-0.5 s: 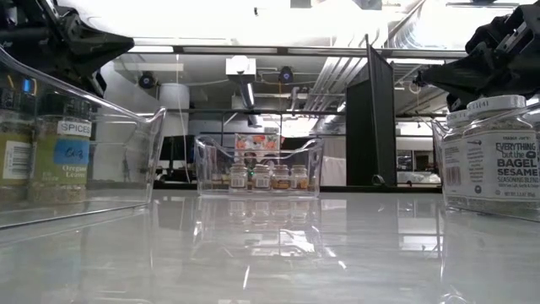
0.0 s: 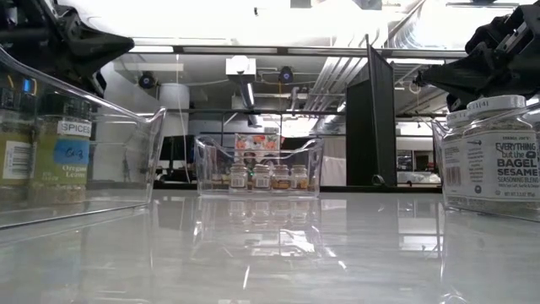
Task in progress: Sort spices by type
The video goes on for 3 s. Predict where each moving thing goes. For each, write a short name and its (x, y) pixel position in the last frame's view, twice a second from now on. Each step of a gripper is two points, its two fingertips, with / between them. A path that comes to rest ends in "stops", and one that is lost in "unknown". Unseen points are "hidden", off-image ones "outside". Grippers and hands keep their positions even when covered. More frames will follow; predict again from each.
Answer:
robot's left gripper: (133, 44)/(133, 44) (138, 66)/(138, 66) (141, 72)/(141, 72) stops

